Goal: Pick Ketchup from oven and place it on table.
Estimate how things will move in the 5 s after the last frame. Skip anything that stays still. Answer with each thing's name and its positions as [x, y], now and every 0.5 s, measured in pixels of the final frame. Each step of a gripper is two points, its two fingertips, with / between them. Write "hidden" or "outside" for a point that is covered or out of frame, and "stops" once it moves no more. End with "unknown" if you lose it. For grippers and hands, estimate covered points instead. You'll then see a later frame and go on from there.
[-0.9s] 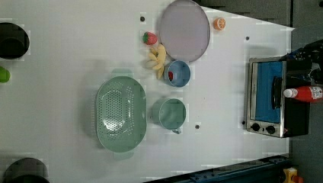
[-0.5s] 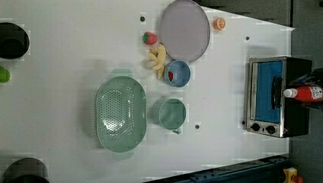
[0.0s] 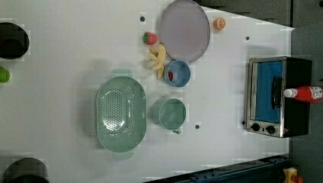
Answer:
red ketchup bottle: [308, 94] [308, 94] [308, 94] [308, 94] [309, 94] [309, 95] [304, 60] [265, 66] [224, 79] [217, 91] [210, 90]
black robot gripper: outside outside outside [317, 85]/[311, 104] [313, 86]/[310, 104] [310, 87]/[309, 104] [305, 48]/[313, 68] [267, 53]/[275, 72] [225, 68]/[235, 83] [217, 83]/[226, 96] [221, 75]/[229, 93]

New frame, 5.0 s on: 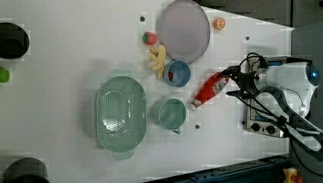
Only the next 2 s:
black robot gripper: [218, 76]/[226, 94] [250, 60]/[261, 82] [304, 40]/[313, 66] [302, 44]/[312, 69] [293, 45]/[303, 70]

